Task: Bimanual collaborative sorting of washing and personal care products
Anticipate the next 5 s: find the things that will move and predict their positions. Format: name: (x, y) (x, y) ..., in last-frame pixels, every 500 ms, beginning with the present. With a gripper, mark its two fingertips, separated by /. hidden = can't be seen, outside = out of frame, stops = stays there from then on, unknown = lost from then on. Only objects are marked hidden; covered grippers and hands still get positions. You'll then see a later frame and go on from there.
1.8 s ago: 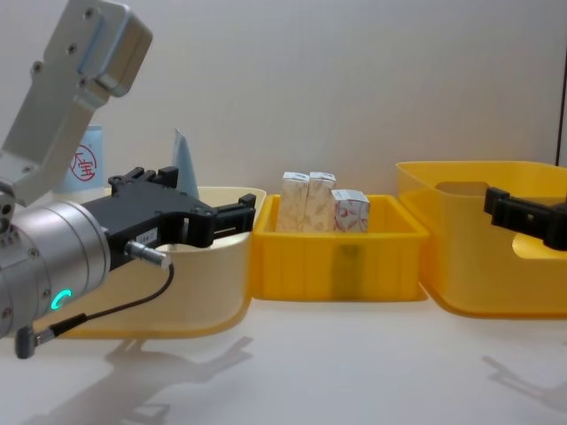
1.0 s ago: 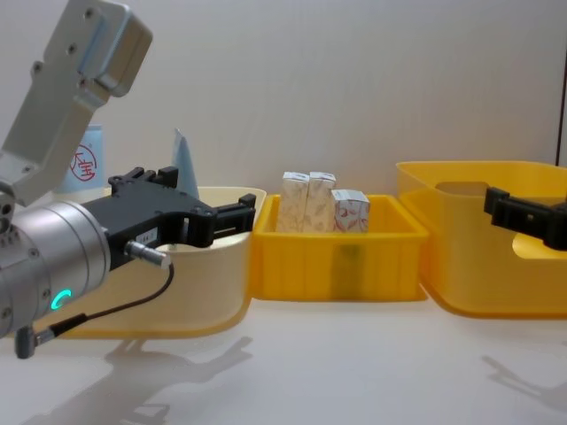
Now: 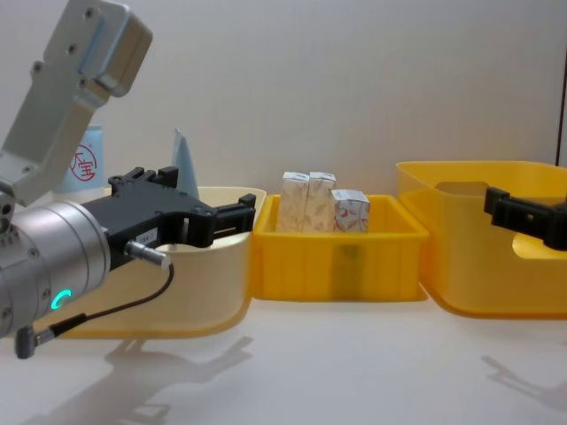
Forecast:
right gripper: (489, 203)/(565, 189) (478, 188)/(559, 180) (455, 156)/(533, 153) (413, 120)/(477, 118) (370, 126)/(428, 119) (338, 146)/(406, 143) (326, 159)/(400, 166) (320, 174)/(395, 180) (319, 189)/(392, 194) (318, 197)/(385, 203) (322, 201)/(378, 205)

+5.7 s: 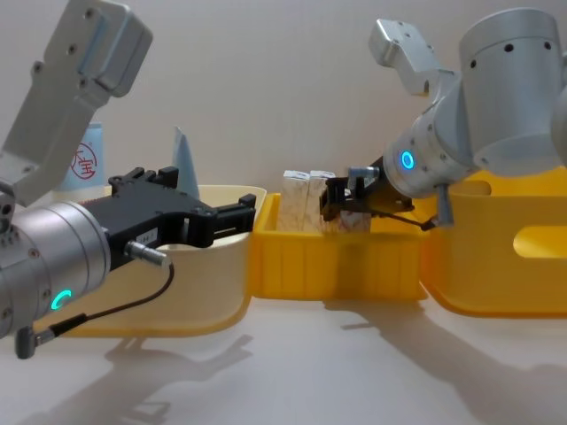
red-patterned tissue pack: (352, 236) (352, 236) (350, 235) (336, 186) (347, 100) (402, 39) (444, 77) (486, 116) (509, 134) (519, 140) (519, 154)
right gripper: (327, 207)/(369, 208) (326, 207)/(369, 208) (324, 205)/(367, 206) (317, 150)/(357, 152) (330, 63)/(370, 65) (385, 7)/(425, 7) (426, 45)/(466, 44) (467, 82)/(507, 80) (490, 99)/(530, 98) (500, 104)/(540, 103) (499, 113)/(540, 112)

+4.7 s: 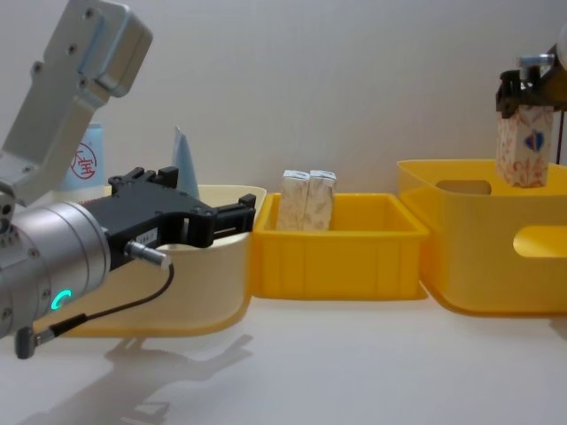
red-patterned tissue pack: (524, 142) (514, 167) (501, 198) (500, 225) (499, 251) (499, 256) stops
left gripper: (251, 211)/(173, 178) (251, 211)/(173, 178) (251, 211)/(173, 178) (248, 209)/(170, 176) (245, 207)/(168, 174) (227, 195)/(149, 166) (216, 188)/(140, 165) (212, 185)/(138, 167) (214, 182)/(148, 166) (216, 178)/(161, 164) (208, 176)/(174, 168)
right gripper: (504, 105)/(544, 104) (493, 120)/(536, 119) (479, 138)/(526, 138) (466, 125)/(527, 125) (454, 112)/(528, 112) (439, 85)/(516, 85) (432, 77)/(510, 77) (430, 80)/(508, 80) (430, 89)/(508, 89) (430, 99)/(508, 97) (430, 101)/(508, 99)

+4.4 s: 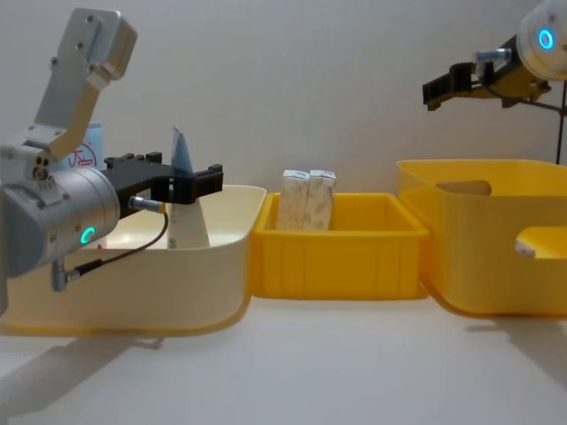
blue and white cleanser tube: (187, 218) (184, 217) (181, 215) (183, 209) (185, 201) (186, 161) (187, 119) (191, 104) (201, 96) (205, 83) (203, 67)
left gripper: (218, 178)/(159, 164) (210, 176)/(171, 167) (202, 174)/(184, 170) (203, 167)/(189, 164) (206, 158)/(193, 156) (206, 120)/(192, 117) (206, 77)/(193, 75) (208, 62)/(195, 60) (217, 55)/(203, 53) (221, 42)/(208, 40) (219, 26)/(206, 24)
right gripper: (430, 98)/(508, 97) (430, 101)/(508, 99) (430, 103)/(508, 101) (431, 104)/(509, 102) (431, 104)/(509, 102) (431, 104)/(509, 102) (409, 104)/(484, 98) (364, 111)/(433, 97) (318, 124)/(376, 104) (300, 119)/(351, 99) (284, 116)/(348, 104)

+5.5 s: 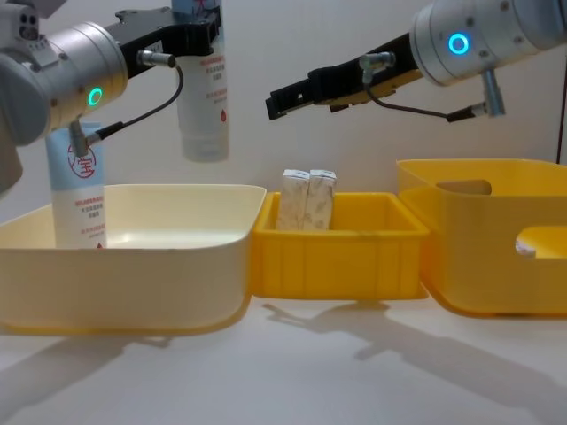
blue and white cleanser tube: (201, 63) (206, 66) (215, 59) (224, 53) (233, 50) (243, 48) (244, 47) (243, 48) (246, 47) (249, 46) (312, 32)
left gripper: (217, 21)/(204, 19) (222, 24)/(209, 22) (231, 17)/(218, 15) (240, 11)/(227, 9) (250, 7)/(237, 5) (260, 4)/(246, 2) (261, 3)/(248, 1) (261, 3)/(248, 1) (272, 4)/(238, 0) (283, 5)/(229, 0) (288, 6)/(219, 0)
right gripper: (270, 108)/(333, 101) (255, 106)/(316, 97) (242, 114)/(303, 103) (229, 122)/(289, 109) (219, 116)/(277, 104) (209, 111)/(266, 99) (214, 108)/(250, 100) (216, 107)/(241, 100) (220, 107)/(245, 100) (224, 106)/(249, 99) (287, 89)/(313, 84)

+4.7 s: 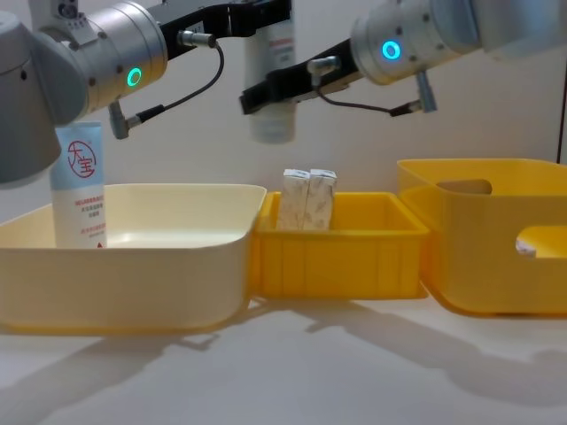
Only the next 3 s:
blue and white cleanser tube: (268, 42) (341, 25) (419, 24) (474, 42) (495, 102) (500, 169) (506, 227)
right gripper: (245, 103)/(269, 96) (315, 81)/(343, 76) (392, 75)/(423, 71) (449, 91)/(485, 87) (472, 128)/(520, 125) (477, 153)/(534, 151) (479, 168)/(540, 164)

